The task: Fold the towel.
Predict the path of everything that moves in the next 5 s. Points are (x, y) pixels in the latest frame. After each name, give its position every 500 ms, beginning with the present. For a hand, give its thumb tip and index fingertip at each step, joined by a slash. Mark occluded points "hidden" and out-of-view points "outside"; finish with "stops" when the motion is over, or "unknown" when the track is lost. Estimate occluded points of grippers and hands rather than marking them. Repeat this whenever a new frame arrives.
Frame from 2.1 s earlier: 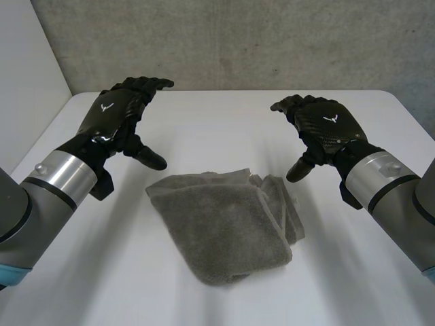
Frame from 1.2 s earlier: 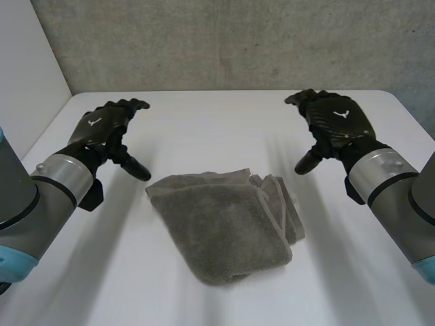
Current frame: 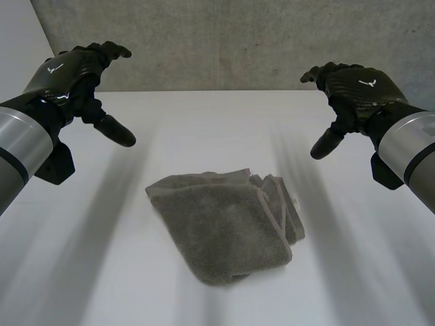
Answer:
grey towel: (226, 221) (226, 221) (226, 221) (226, 221) (224, 222) (221, 223) (219, 187) (217, 121) (215, 193) (216, 195) (217, 186)
left robot hand: (133, 142)/(130, 54) (135, 147)/(133, 62) (141, 146)/(138, 62) (153, 144)/(148, 63) (161, 162)/(164, 98) (168, 185)/(181, 142) (174, 204)/(195, 177) outside (149, 223)/(162, 197) (137, 226)/(152, 196) (124, 200)/(136, 173)
right robot hand: (314, 155)/(302, 79) (314, 155)/(302, 79) (311, 156)/(299, 81) (307, 157)/(295, 84) (301, 176)/(285, 121) (294, 200)/(274, 166) (288, 219)/(265, 202) outside (290, 220)/(258, 190) (304, 211)/(274, 180) (309, 183)/(291, 164)

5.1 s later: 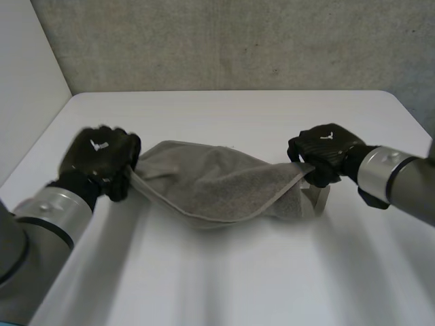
grey towel: (217, 185) (212, 200) (198, 159) (194, 150) (198, 173) (195, 173) (190, 175) (187, 177) (191, 186) (195, 194) (194, 194)
left robot hand: (121, 195)/(133, 168) (125, 185)/(138, 162) (118, 162)/(128, 142) (114, 172)/(124, 151) (108, 205)/(120, 181) (96, 191)/(106, 170) (85, 184)/(95, 163) (80, 179)/(89, 158) (99, 195)/(108, 171) (119, 212)/(131, 179) (126, 211)/(147, 156)
right robot hand: (310, 177)/(295, 161) (315, 179)/(288, 163) (295, 150)/(270, 131) (287, 164)/(259, 131) (296, 216)/(267, 164) (294, 222)/(276, 181) (275, 222)/(260, 188) (266, 216)/(256, 193) (295, 212)/(281, 186) (325, 219)/(302, 183) (322, 247)/(288, 201)

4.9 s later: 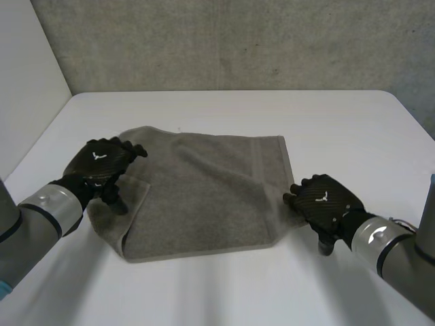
grey towel: (194, 194) (194, 194) (194, 194) (194, 194) (193, 195) (196, 197) (212, 201) (224, 185) (216, 108) (202, 110) (212, 172)
left robot hand: (124, 211)/(145, 155) (131, 212)/(155, 162) (137, 205)/(155, 171) (132, 210)/(151, 179) (127, 207)/(145, 183) (107, 194)/(118, 182) (73, 183)/(79, 173) (69, 150)/(73, 139) (87, 79)/(90, 67) (83, 127)/(85, 119) (69, 138)/(71, 129)
right robot hand: (325, 251)/(287, 201) (313, 228)/(290, 202) (311, 226)/(293, 205) (311, 227)/(294, 206) (311, 228)/(294, 206) (332, 214)/(318, 196) (383, 192)/(370, 181) (389, 147)/(375, 135) (345, 62)/(334, 48) (329, 153)/(316, 142) (363, 151)/(350, 142)

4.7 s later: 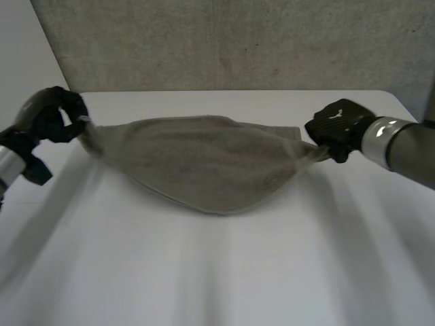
grey towel: (202, 159) (219, 180) (219, 177) (219, 174) (219, 177) (220, 178) (222, 178) (223, 179) (224, 179) (238, 181) (248, 185)
left robot hand: (83, 127)/(85, 119) (60, 145)/(63, 136) (75, 143)/(78, 133) (89, 142)/(93, 130) (108, 144)/(98, 103) (112, 156)/(107, 95) (114, 169)/(112, 103) (116, 177)/(115, 112) (116, 180)/(115, 116) (116, 181)/(116, 117) (116, 174)/(114, 109)
right robot hand: (329, 153)/(316, 142) (385, 149)/(372, 143) (366, 148)/(353, 138) (346, 148)/(334, 133) (339, 146)/(322, 108) (348, 192)/(322, 150) (357, 203)/(338, 181) (365, 207)/(350, 186) (362, 207)/(348, 191) (379, 202)/(366, 187) (285, 148)/(271, 128)

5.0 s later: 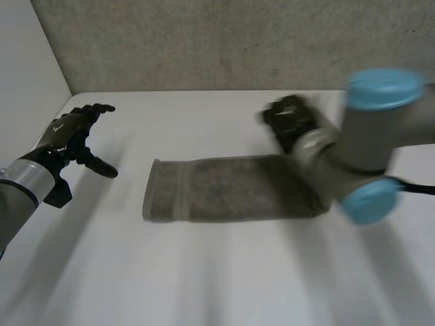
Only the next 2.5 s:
grey towel: (248, 185) (213, 187) (215, 187) (199, 189) (184, 192) (185, 194)
left robot hand: (116, 174)/(114, 109) (122, 174)/(122, 108) (133, 180)/(135, 113) (131, 177)/(133, 109) (139, 168)/(141, 101) (160, 210)/(169, 149)
right robot hand: (285, 148)/(271, 128) (182, 200)/(155, 167) (286, 214)/(269, 193) (235, 171)/(219, 147) (190, 213)/(150, 170) (223, 214)/(194, 165)

